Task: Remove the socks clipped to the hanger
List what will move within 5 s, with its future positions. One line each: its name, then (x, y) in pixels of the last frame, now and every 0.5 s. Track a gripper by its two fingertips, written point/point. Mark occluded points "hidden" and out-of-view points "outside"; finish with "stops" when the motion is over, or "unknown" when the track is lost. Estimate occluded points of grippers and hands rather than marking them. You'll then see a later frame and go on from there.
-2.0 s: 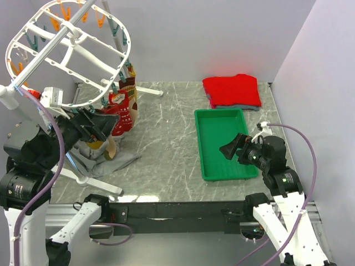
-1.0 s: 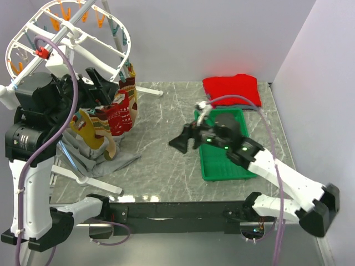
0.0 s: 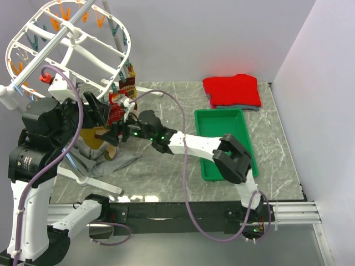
white round clip hanger: (68, 54) (68, 54) (68, 54) (68, 54) (68, 53) (68, 54) (68, 55) (67, 54) (69, 59) (68, 63) (68, 62)
beige striped sock: (105, 135) (105, 135) (105, 135) (105, 135) (108, 136) (115, 134) (124, 128) (128, 127) (132, 128) (134, 128) (135, 128)
yellow sock: (88, 131) (88, 131) (88, 131) (88, 131) (89, 132) (93, 134) (96, 135) (98, 133) (103, 134) (112, 136) (114, 131)
red patterned sock: (117, 117) (117, 117) (116, 117) (116, 117) (118, 117) (121, 114) (123, 112) (120, 113) (125, 110) (130, 106) (130, 103)
robot's left gripper: (92, 106)/(110, 106) (90, 108)/(108, 107) (93, 105)/(111, 105) (94, 104)/(111, 104) (95, 104)/(113, 104) (95, 105)/(113, 105) (94, 104)/(114, 103) (95, 107)/(113, 103) (105, 114)/(120, 110) (105, 110)/(116, 106) (112, 108)/(122, 100)
robot's right gripper: (101, 137)/(110, 127) (102, 138)/(111, 129) (107, 142)/(117, 133) (109, 141)/(115, 136) (108, 143)/(109, 142) (119, 140)/(119, 140) (128, 136)/(128, 136) (138, 137)/(138, 137) (140, 133)/(140, 133) (139, 132)/(139, 132) (139, 137)/(139, 137)

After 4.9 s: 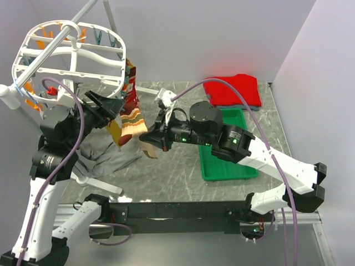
white round clip hanger: (69, 63) (66, 59) (68, 55) stops
beige striped sock: (136, 129) (132, 128) (126, 131) (122, 133) (117, 136) (117, 135) (120, 133) (122, 130) stops
yellow sock: (114, 131) (111, 133) (112, 128) (106, 129) (101, 133) stops
red patterned sock: (130, 103) (128, 103) (129, 101) (128, 106) (124, 109) (125, 111) (125, 109) stops
robot's left gripper: (112, 108)/(123, 101) (108, 109)/(120, 101) (108, 110)/(120, 103) (105, 108)/(118, 101) (105, 105)/(110, 102) (106, 104)/(108, 103) (109, 105)/(111, 104) (103, 109)/(118, 103) (96, 114)/(109, 104) (102, 111)/(112, 101) (101, 112)/(112, 102)
robot's right gripper: (140, 137)/(140, 137) (138, 140)/(138, 140) (134, 139)/(134, 139) (129, 142)/(129, 142) (125, 144)/(125, 144) (127, 144)/(127, 144) (139, 149)/(139, 149) (135, 143)/(135, 143) (138, 138)/(138, 138) (139, 136)/(139, 136) (135, 131)/(135, 131)

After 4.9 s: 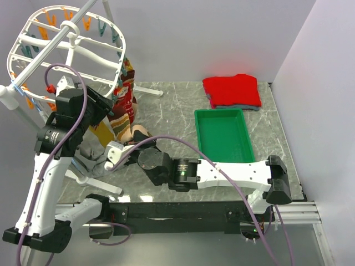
beige striped sock: (123, 130) (120, 134) (123, 135) (120, 135) (114, 139) (112, 142) (113, 144) (114, 145) (117, 147) (119, 148) (124, 158)
yellow sock: (103, 131) (103, 132) (100, 127) (98, 126) (90, 129) (87, 130) (87, 130) (88, 131) (91, 133) (91, 132) (97, 133)
red patterned sock: (125, 107) (127, 110) (127, 109) (127, 111) (119, 113) (118, 116) (119, 117) (120, 116) (124, 120) (121, 116) (124, 118)
robot's left gripper: (102, 111)/(111, 102) (91, 122)/(107, 114) (108, 138)/(122, 140) (119, 145)/(123, 146) (115, 148)/(115, 148) (116, 153)/(116, 153) (118, 158)/(118, 158) (120, 161)/(120, 161) (122, 162)/(122, 162) stops
robot's right gripper: (135, 131)/(135, 131) (132, 143)/(132, 143) (129, 139)/(129, 139) (124, 145)/(124, 145) (115, 133)/(123, 116) (100, 125)/(110, 109) (93, 121)/(104, 107) (88, 115)/(99, 102) (84, 126)/(96, 111) (89, 113)/(97, 105) (92, 111)/(97, 106)

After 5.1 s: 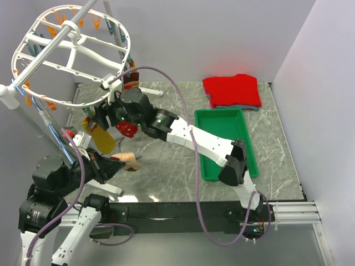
beige striped sock: (125, 161) (125, 160) (124, 160) (128, 158) (151, 144) (204, 130) (225, 142) (221, 146) stops
yellow sock: (99, 134) (96, 130) (97, 131) (97, 131) (96, 130) (96, 130) (95, 130) (96, 131) (94, 130) (93, 130) (92, 129)
red patterned sock: (125, 119) (119, 116) stops
robot's left gripper: (124, 162)/(124, 162) (124, 159)/(124, 159) (125, 159)/(125, 159) (126, 159)/(127, 159) (114, 151)/(125, 156) (101, 147)/(113, 154) (93, 144)/(106, 150) (90, 144)/(103, 151) (88, 143)/(100, 150) (87, 142)/(97, 147) (86, 141)/(97, 146)
robot's right gripper: (92, 118)/(104, 107) (120, 133)/(135, 117) (136, 163)/(139, 144) (129, 154)/(129, 153) (155, 137)/(155, 137) (214, 127)/(214, 127) (222, 137)/(232, 137) (186, 138)/(204, 133) (122, 143)/(139, 130) (96, 145)/(112, 132) (90, 144)/(104, 131)

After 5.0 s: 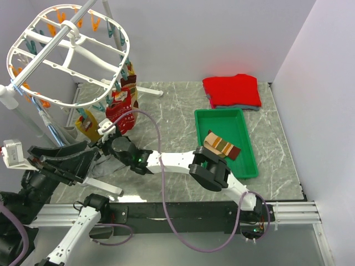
white round clip hanger: (68, 56) (68, 56) (67, 58) (67, 61) (67, 61) (68, 62) (68, 62) (68, 62) (68, 64) (68, 68) (66, 72)
yellow sock: (92, 129) (93, 128) (105, 128) (116, 136) (125, 139) (127, 141) (127, 142) (140, 148) (184, 153) (224, 146) (223, 152)
red patterned sock: (119, 116) (119, 115) (119, 113) (122, 110) (127, 107) (130, 110) (130, 109) (130, 111) (129, 113) (130, 115) (128, 121)
robot's left gripper: (86, 141)/(97, 146) (86, 143)/(97, 148) (92, 137)/(102, 140) (95, 124)/(108, 122) (88, 119)/(99, 113) (98, 114)/(106, 107) (103, 110)/(110, 105) (104, 105)/(106, 104) (103, 107)/(105, 106) (100, 109)/(102, 109) (95, 114)/(97, 113)
robot's right gripper: (90, 144)/(104, 131) (96, 137)/(98, 135) (109, 138)/(109, 138) (118, 149)/(118, 149) (129, 149)/(129, 149) (130, 150)/(130, 150) (132, 149)/(132, 149) (135, 150)/(135, 150) (189, 141)/(189, 141) (223, 138)/(232, 140) (181, 124)/(199, 120)

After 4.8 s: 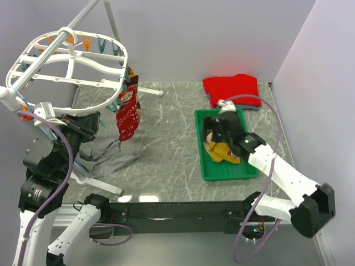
red patterned sock: (127, 120) (128, 123) (127, 123) (123, 125) (128, 124) (127, 127) (123, 134) (120, 138) (117, 139) (113, 141) (114, 142)
robot's left gripper: (96, 113)/(98, 112) (95, 114)/(97, 114) (94, 115)/(96, 114) (95, 115)/(97, 114) (92, 116)/(100, 114) (105, 120)/(117, 121) (112, 138)/(125, 147) (112, 151)/(127, 159) (111, 153)/(124, 157) (118, 155)/(118, 155) (118, 157)/(118, 157)
robot's right gripper: (203, 133)/(221, 132) (144, 132)/(156, 121) (127, 128)/(135, 117) (125, 133)/(129, 123) (128, 130)/(128, 130) (129, 135)/(129, 135) (127, 144)/(127, 144) (119, 145)/(119, 145) (118, 150)/(118, 150) (112, 145)/(114, 140) (98, 124)/(112, 109)

